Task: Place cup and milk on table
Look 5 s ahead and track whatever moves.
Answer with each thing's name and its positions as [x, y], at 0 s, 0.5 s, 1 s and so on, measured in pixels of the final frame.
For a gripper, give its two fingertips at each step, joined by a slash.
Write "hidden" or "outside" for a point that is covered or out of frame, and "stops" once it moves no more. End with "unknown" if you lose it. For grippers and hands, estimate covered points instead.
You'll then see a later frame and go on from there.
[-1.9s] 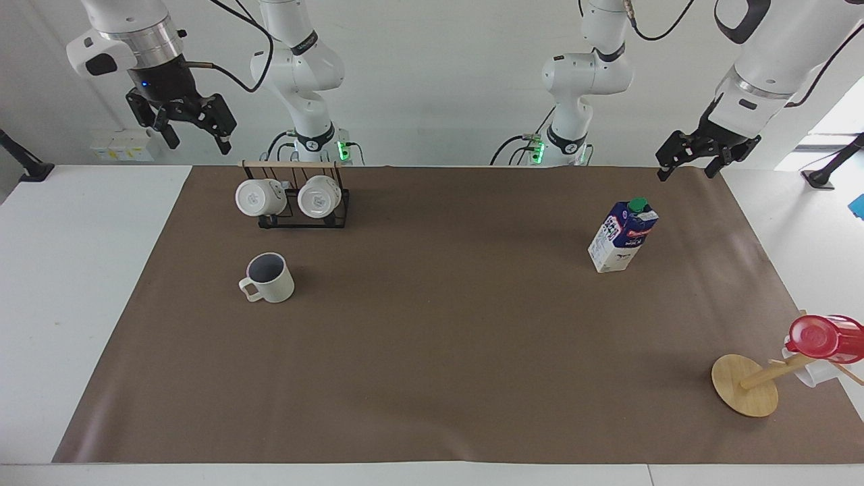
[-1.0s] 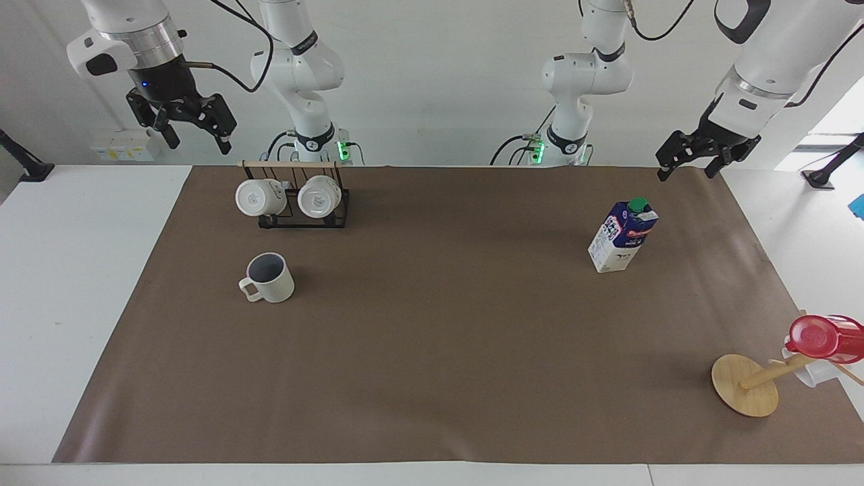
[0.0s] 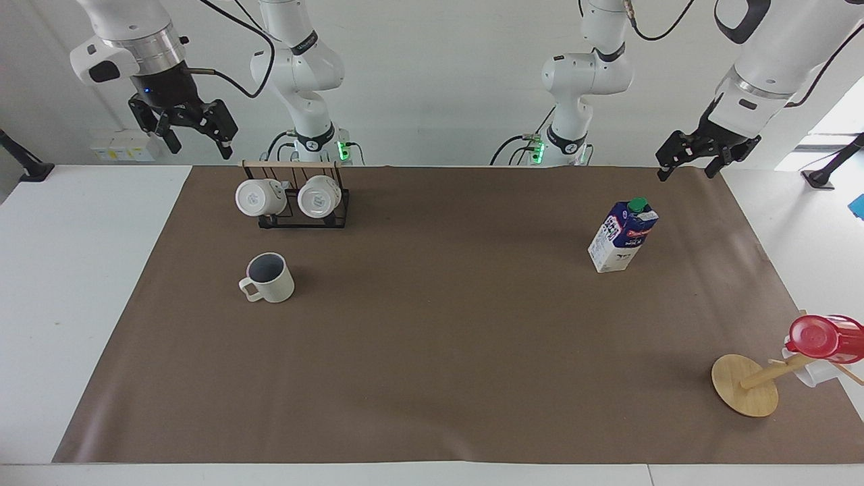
white mug with dark interior: [270, 277] [270, 277] [270, 277] [270, 277] [270, 277] [270, 277] [270, 277] [266, 281] [276, 276] [323, 262] [372, 252]
robot's left gripper: [664, 177]/[708, 174] [664, 177]/[708, 174] [664, 177]/[708, 174] [665, 177]/[709, 174] [665, 177]/[709, 174] [665, 176]/[709, 173] [664, 176]/[708, 173] [662, 176]/[706, 173] [658, 173]/[702, 170] [653, 176]/[696, 173] [647, 179]/[689, 176]
robot's right gripper: [178, 150]/[226, 155] [182, 167]/[229, 172] [194, 177]/[241, 182] [236, 218]/[281, 223] [265, 266]/[304, 271] [266, 273]/[304, 277] [270, 278]/[302, 280] [281, 283]/[283, 283] [283, 274]/[285, 274] [340, 261]/[342, 261] [397, 249]/[399, 249]

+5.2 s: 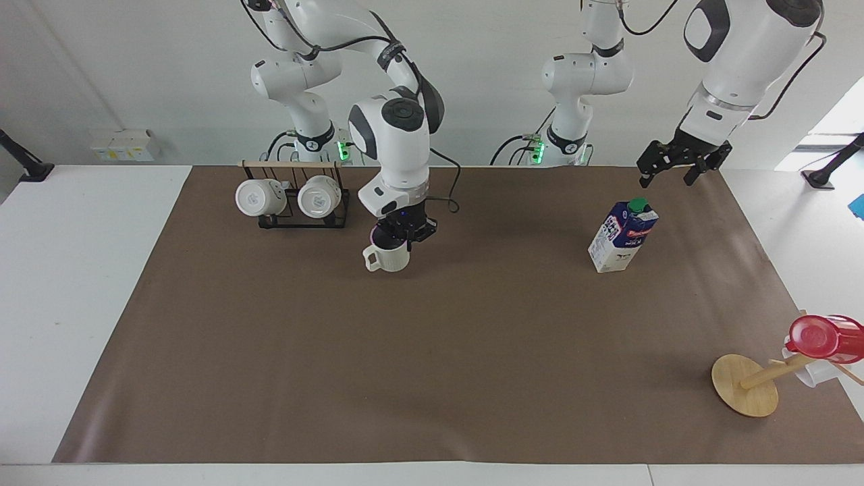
white mug with dark interior: [389, 248] [410, 250] [420, 256] stops
blue and white milk carton: [622, 236] [622, 236] [622, 236] [622, 236] [622, 236] [622, 236] [622, 236] [622, 236] [610, 236] [587, 235] [547, 232]
robot's left gripper: [646, 185]/[687, 182] [635, 196]/[676, 194] [627, 205]/[666, 203] [620, 212]/[658, 210] [613, 216]/[651, 215] [614, 217]/[652, 215] [618, 219]/[647, 217] [622, 221]/[642, 220] [626, 221]/[643, 220] [593, 218]/[610, 217] [548, 210]/[565, 209]
robot's right gripper: [407, 249]/[409, 249] [432, 255]/[434, 255] [438, 260]/[440, 260] [438, 260]/[439, 260] [432, 256]/[452, 258] [419, 247]/[458, 250] [371, 220]/[413, 223] [304, 218]/[348, 223] [246, 210]/[291, 217] [214, 178]/[260, 185] [208, 149]/[256, 155]

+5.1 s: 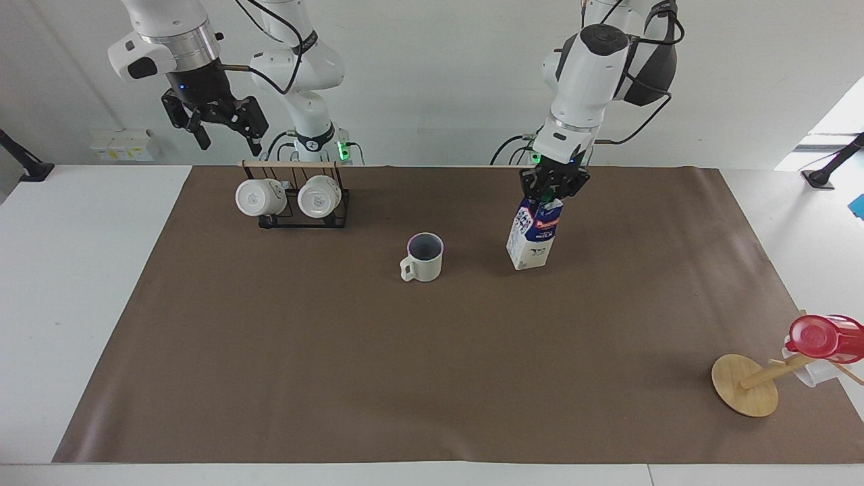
blue and white milk carton: [535, 231] [502, 241] [491, 248] stops
robot's left gripper: [536, 210]/[553, 209] [500, 223]/[517, 221] [487, 232]/[504, 231] [482, 232]/[509, 230] [478, 227]/[516, 224] [502, 220]/[541, 215] [558, 216]/[602, 214] [618, 209]/[664, 208] [638, 201]/[683, 199] [637, 190]/[682, 189] [645, 190]/[690, 188]
robot's right gripper: [208, 146]/[255, 153] [186, 143]/[237, 147] stops

